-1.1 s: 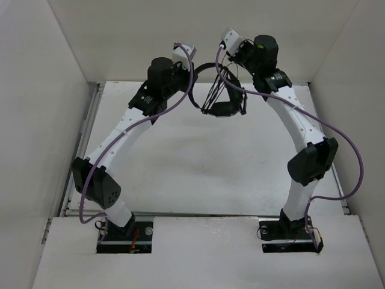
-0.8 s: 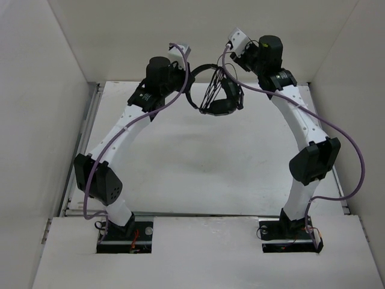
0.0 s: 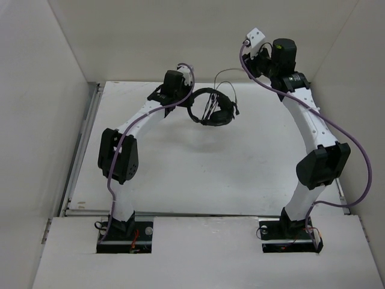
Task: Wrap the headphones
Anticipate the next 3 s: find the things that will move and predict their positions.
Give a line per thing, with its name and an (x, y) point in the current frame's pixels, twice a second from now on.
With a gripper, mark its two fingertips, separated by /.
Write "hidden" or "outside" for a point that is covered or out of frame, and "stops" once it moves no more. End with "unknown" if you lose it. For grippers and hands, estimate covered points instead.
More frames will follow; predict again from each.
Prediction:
black headphones with cable: (213, 107) (215, 103) (211, 109) (208, 120) stops
robot's left gripper: (191, 100)/(193, 100) (193, 95)/(195, 96) (191, 107)/(193, 107) (186, 115)/(189, 116) (181, 120)/(192, 122) (185, 98)/(202, 104) (149, 81)/(170, 90)
robot's right gripper: (242, 65)/(249, 58) (240, 68)/(247, 62) (242, 76)/(249, 71) (243, 78)/(251, 73) (248, 80)/(256, 75) (249, 85)/(256, 81) (274, 110)/(292, 111)

